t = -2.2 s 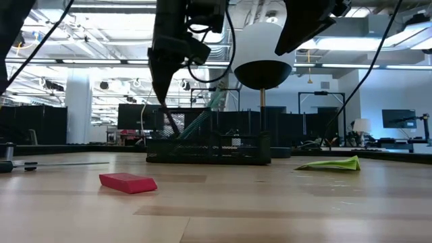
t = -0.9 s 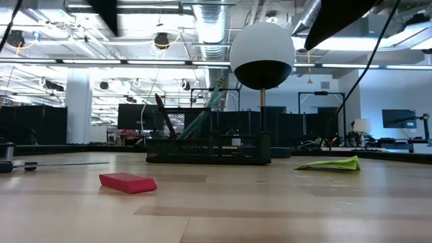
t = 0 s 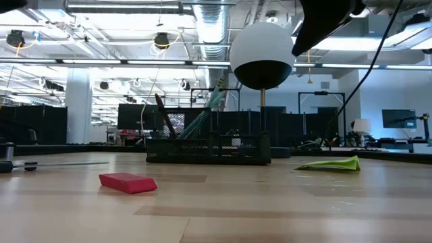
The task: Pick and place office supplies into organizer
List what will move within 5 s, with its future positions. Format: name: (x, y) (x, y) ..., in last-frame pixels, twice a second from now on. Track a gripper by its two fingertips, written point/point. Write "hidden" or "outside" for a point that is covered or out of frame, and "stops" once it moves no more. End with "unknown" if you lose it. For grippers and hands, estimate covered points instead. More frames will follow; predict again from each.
robot's left gripper: outside outside (163, 60)/(143, 57) (7, 97)/outside (93, 86)/(67, 91) (135, 51)/(104, 53) (14, 10)/outside (195, 14)/(190, 18) (161, 89)/(167, 90) (70, 106)/(70, 110) (44, 102)/(38, 105)
robot's right gripper: (294, 56)/(301, 52) (287, 61)/(294, 56) (285, 62)/(292, 57) (289, 60)/(295, 55) (286, 62)/(292, 56) (286, 62)/(292, 56) (286, 62)/(292, 56) (285, 62)/(291, 56) (285, 62)/(291, 56) (285, 62)/(291, 56) (282, 61)/(288, 56)

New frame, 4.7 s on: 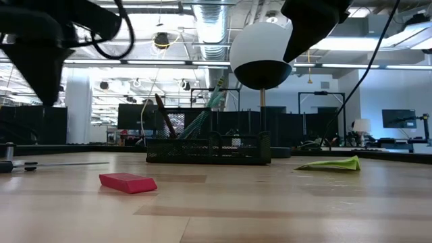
red and black scissors: (27, 165) (27, 165) (27, 165) (27, 165) (27, 165) (38, 165) (77, 165) (154, 169) (139, 169) stops
robot's left gripper: (54, 106)/(50, 109) (44, 99)/(38, 102) (83, 86)/(82, 91) (105, 75)/(106, 78) (125, 74)/(126, 75) (126, 78)/(127, 79) (121, 80)/(121, 81) (111, 82)/(112, 83) stops
robot's right gripper: (285, 62)/(291, 56) (249, 46)/(257, 45) outside outside outside outside (45, 191)/(52, 189) (120, 174)/(121, 173) (98, 167)/(104, 162) (64, 142)/(75, 135) (69, 177)/(83, 169)

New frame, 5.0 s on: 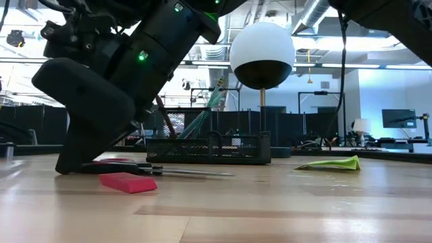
red and black scissors: (139, 169) (128, 164) (121, 78) hidden (157, 151) (160, 153) stops
robot's left gripper: (108, 81)/(110, 81) (106, 80)/(108, 80) (86, 78)/(89, 80) (65, 72)/(68, 73) (57, 65)/(58, 65) (78, 86)/(81, 85) (105, 116)/(112, 116) (148, 116)/(154, 115) (151, 123)/(156, 123) (181, 102)/(182, 103) (196, 59)/(191, 56)
robot's right gripper: (69, 177)/(83, 169) (89, 184)/(91, 184) (89, 79)/(90, 79) outside (115, 6)/(115, 6) (123, 9)/(123, 9) outside outside outside stops

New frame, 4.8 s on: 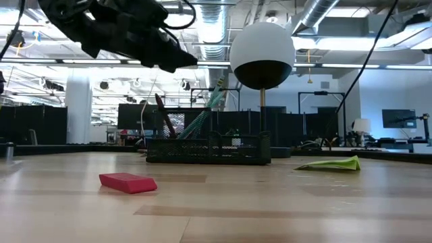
robot's left gripper: (197, 61)/(193, 59) (195, 63)/(193, 56) (178, 49)/(171, 39) (205, 17)/(201, 12) outside (196, 61)/(199, 59) (173, 102)/(177, 99) (171, 111)/(175, 108) (179, 92)/(184, 89) (137, 114)/(143, 114) (141, 132)/(148, 132)

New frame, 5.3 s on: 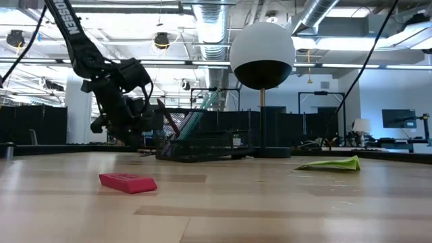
red and black scissors: (162, 154) (162, 154) (162, 154) (155, 154) (131, 154) (128, 155) (122, 157) (112, 145) (137, 81) (168, 22) (181, 56)
robot's left gripper: (135, 145)/(142, 145) (140, 139)/(146, 139) (137, 149)/(144, 149) (137, 152)/(144, 153) (135, 160)/(141, 161) (137, 158)/(141, 159) (137, 165)/(138, 165) (135, 155)/(135, 155) (159, 74)/(160, 74) outside (208, 33)/(208, 32)

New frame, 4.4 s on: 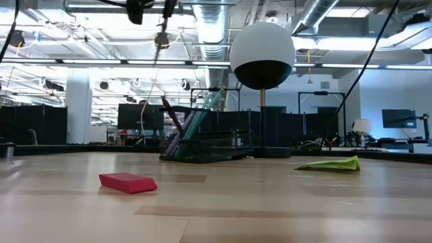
red and black scissors: (165, 15) (178, 49) (191, 83) (201, 110) stops
robot's left gripper: outside (209, 25)/(209, 25) (202, 53)/(203, 51) (195, 68)/(199, 60) outside outside outside outside outside outside outside

